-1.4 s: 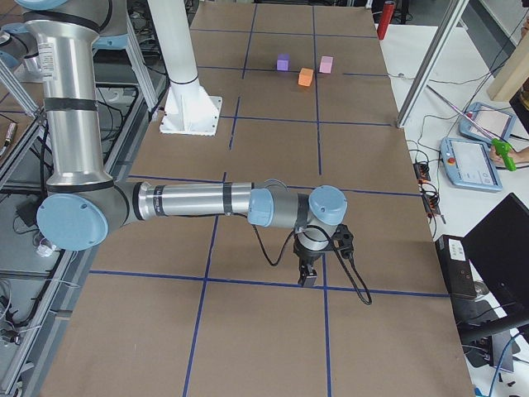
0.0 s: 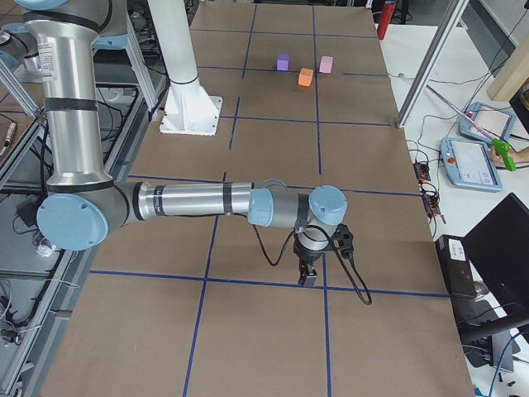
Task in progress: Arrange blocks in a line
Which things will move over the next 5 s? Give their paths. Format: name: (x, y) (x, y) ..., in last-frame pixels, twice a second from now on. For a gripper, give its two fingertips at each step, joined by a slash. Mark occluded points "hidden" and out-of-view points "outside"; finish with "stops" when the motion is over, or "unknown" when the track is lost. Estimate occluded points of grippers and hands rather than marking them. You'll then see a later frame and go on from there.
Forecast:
robot's left gripper: outside/(305, 4) (308, 20)/(305, 26) (308, 39)/(305, 46) (304, 54)/(299, 62) (305, 62)/(300, 70) (304, 66)/(301, 74) (304, 70)/(302, 78) (302, 75)/(299, 83) stops

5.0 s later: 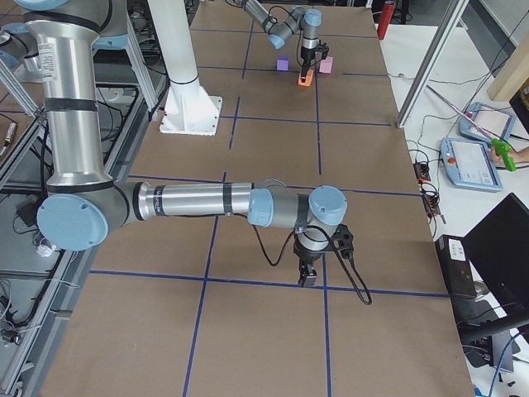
orange block: (306, 77) (309, 65) (312, 54) (314, 44) (310, 47) (307, 50) (306, 54) (305, 59) (305, 61) stops
robot's left gripper: (303, 78)/(300, 85) (306, 76)/(304, 81) (311, 60)/(310, 65) (309, 46)/(308, 51) (303, 48)/(302, 53) (303, 52)/(302, 57) (303, 57)/(303, 62) (300, 61)/(300, 66) (300, 61)/(299, 67) (300, 59)/(300, 67) (304, 55)/(303, 62)

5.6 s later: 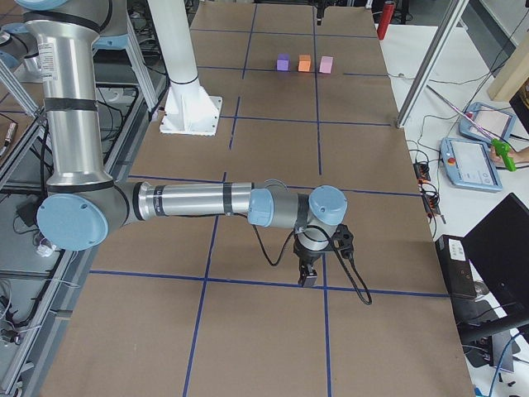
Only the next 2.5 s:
robot's left gripper: (317, 24)/(314, 31) outside/(310, 5) outside/(303, 1) outside/(296, 0) outside outside

